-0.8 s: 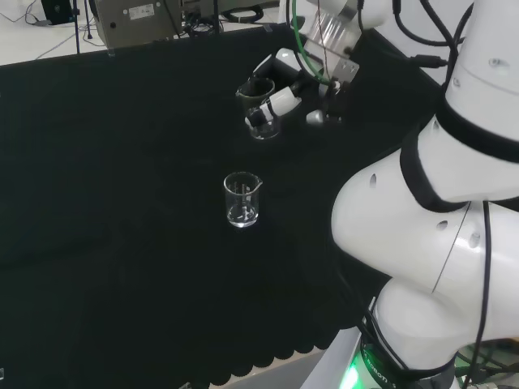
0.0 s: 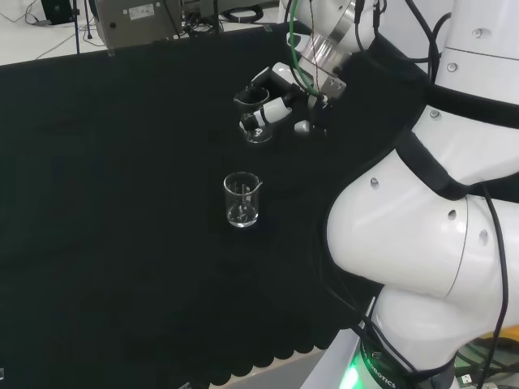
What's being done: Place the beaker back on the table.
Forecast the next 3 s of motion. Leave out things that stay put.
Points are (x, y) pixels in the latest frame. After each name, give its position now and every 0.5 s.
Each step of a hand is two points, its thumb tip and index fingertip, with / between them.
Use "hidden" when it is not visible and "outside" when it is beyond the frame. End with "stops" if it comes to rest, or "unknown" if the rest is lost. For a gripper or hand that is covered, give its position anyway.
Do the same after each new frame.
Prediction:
clear glass beaker: (255, 116) (251, 121) (244, 127) (241, 130) stops
white and black robot hand: (244, 125)/(246, 94) (240, 130)/(239, 102) (234, 136)/(234, 108) (233, 138)/(231, 108) (232, 139)/(228, 109) (233, 134)/(227, 102) (234, 111)/(230, 76)

